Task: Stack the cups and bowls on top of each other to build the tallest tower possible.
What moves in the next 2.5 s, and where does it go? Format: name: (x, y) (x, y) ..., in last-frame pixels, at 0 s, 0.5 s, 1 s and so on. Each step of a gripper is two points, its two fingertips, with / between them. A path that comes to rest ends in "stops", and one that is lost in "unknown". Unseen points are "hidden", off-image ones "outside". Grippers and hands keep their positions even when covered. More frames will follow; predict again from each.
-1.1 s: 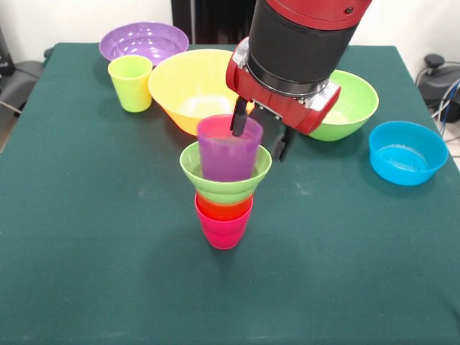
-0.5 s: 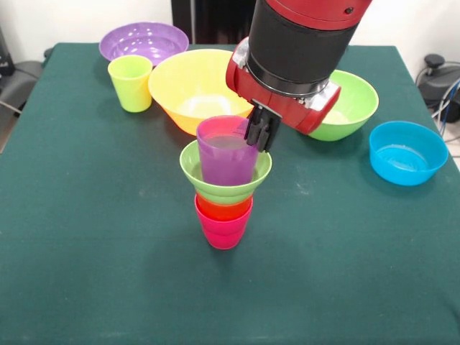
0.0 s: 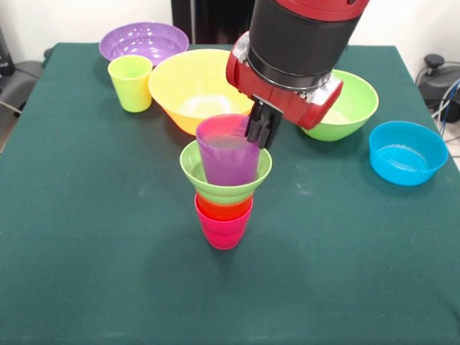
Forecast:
gripper: (259, 145)/(259, 145) (276, 147)/(246, 129) (278, 147)/(246, 127) (280, 146)/(248, 127) (279, 137)/(246, 117) (241, 118)/(207, 97)

